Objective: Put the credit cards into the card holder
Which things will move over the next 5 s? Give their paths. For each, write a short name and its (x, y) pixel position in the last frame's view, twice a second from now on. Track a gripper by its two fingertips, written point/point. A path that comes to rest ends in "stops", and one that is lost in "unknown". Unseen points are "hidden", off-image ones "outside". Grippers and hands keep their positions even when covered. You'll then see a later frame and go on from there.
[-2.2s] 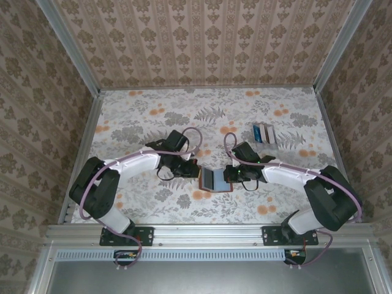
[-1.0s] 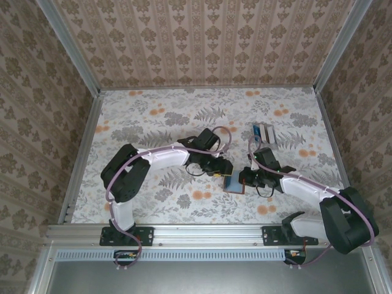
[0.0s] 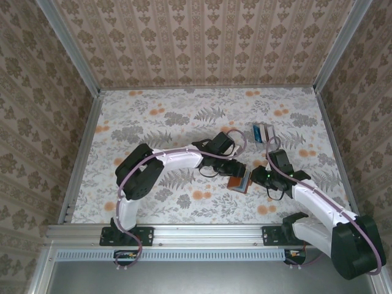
brown leather card holder: (239, 181) (238, 179) (234, 177) (231, 175) stops
robot's left gripper: (236, 175)/(243, 176) (235, 174)/(241, 174) (234, 174)/(237, 174) (231, 174)/(234, 174) (228, 172)/(231, 172) (228, 173)/(230, 173) (227, 174)/(230, 173) stops
robot's right gripper: (253, 176)/(257, 178) (251, 177)/(253, 178) (249, 177)/(251, 178) (244, 175)/(248, 178) (240, 173)/(245, 176) (242, 174)/(242, 174) (234, 173)/(234, 173) (232, 174)/(233, 174) (233, 173)/(233, 173) stops

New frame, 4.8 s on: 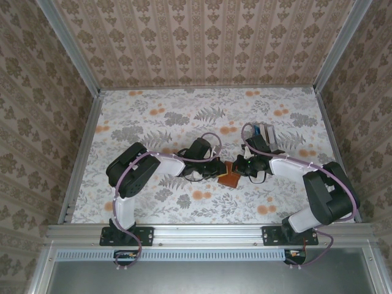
brown leather card holder: (230, 175) (230, 175) (230, 175) (230, 175) (229, 175) (228, 175) (222, 175) (220, 178) stops
robot's left gripper: (226, 173)/(227, 173) (226, 173)/(227, 173) (226, 173)/(227, 173) (226, 173)/(227, 173) (226, 173)/(227, 173) (216, 168)/(217, 168) (196, 162)/(199, 161) (170, 158)/(176, 156) (142, 143)/(165, 143) (125, 148)/(148, 153) (123, 142)/(145, 145)
robot's right gripper: (232, 170)/(233, 170) (233, 170)/(233, 170) (232, 172)/(232, 172) (231, 172)/(231, 172) (230, 173)/(230, 173) (228, 172)/(229, 172) (222, 170)/(223, 171) (213, 169)/(220, 169) (241, 141)/(262, 139) (260, 155)/(283, 152) (263, 146)/(285, 144)

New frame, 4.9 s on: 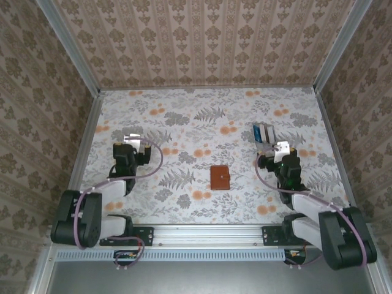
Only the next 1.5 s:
robot's left gripper: (122, 144)/(144, 146) (118, 144)/(140, 144) (116, 138)/(137, 137) (116, 139)/(137, 138)
robot's right gripper: (262, 151)/(284, 149) (261, 140)/(282, 139) (261, 135)/(282, 134) (261, 135)/(282, 135)

